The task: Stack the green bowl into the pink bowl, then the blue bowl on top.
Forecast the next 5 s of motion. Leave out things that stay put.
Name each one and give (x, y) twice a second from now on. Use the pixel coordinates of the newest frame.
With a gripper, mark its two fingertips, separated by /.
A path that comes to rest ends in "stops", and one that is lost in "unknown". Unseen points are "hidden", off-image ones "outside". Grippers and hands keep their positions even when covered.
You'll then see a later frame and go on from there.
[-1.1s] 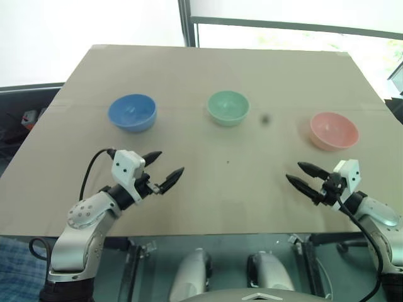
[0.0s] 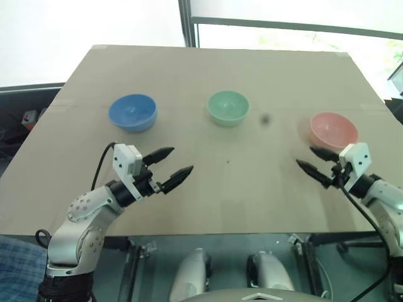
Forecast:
pink bowl: (334, 131) (331, 130) (330, 129) (283, 135) (234, 145) (228, 155) (227, 155) (221, 156) (212, 156) (212, 159) (216, 161)
green bowl: (228, 108) (228, 108) (228, 108) (228, 108) (228, 108) (228, 108) (226, 108) (220, 107) (218, 106) (224, 101) (218, 101)
blue bowl: (132, 113) (132, 113) (132, 113) (132, 113) (132, 113) (132, 113) (130, 114) (121, 116) (117, 116) (118, 116) (120, 115)
left gripper: (174, 148)/(194, 165) (193, 143)/(209, 167) (198, 143)/(213, 169) (181, 151)/(197, 173) (163, 156)/(180, 176) (157, 157)/(175, 175) (158, 140)/(178, 156) (149, 128)/(172, 143) (142, 126)/(166, 140) (147, 128)/(169, 144) (161, 134)/(179, 155)
right gripper: (309, 147)/(296, 159) (327, 135)/(313, 147) (317, 140)/(308, 147) (273, 150)/(266, 157) (230, 159)/(222, 171) (225, 147)/(219, 175) (221, 110)/(210, 138) (212, 112)/(202, 130) (209, 115)/(206, 125) (211, 115)/(207, 122) (212, 119)/(206, 127)

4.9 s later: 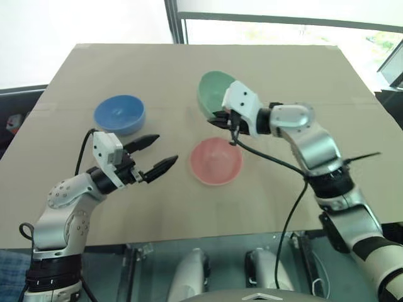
pink bowl: (216, 161) (219, 162) (219, 162) (220, 162) (223, 162) stops
green bowl: (219, 96) (215, 122) (217, 143) (221, 158) (223, 158) stops
blue bowl: (120, 115) (124, 114) (125, 114) (126, 114) (129, 113) (129, 112) (124, 112) (146, 100) (200, 100) (230, 141) (225, 154)
left gripper: (160, 135)/(178, 155) (165, 131)/(181, 151) (169, 130)/(183, 151) (161, 126)/(176, 147) (135, 116)/(156, 136) (128, 117)/(149, 135) (132, 122)/(146, 134) (156, 117)/(163, 120) (201, 117)/(207, 124) (229, 152)/(227, 164) (196, 104)/(208, 125)
right gripper: (212, 113)/(207, 121) (209, 142)/(204, 150) (212, 149)/(206, 167) (230, 139)/(221, 171) (266, 127)/(257, 160) (282, 123)/(272, 155) (281, 122)/(270, 154) (278, 123)/(267, 156) (275, 124)/(264, 157) (273, 125)/(262, 158) (275, 128)/(263, 160)

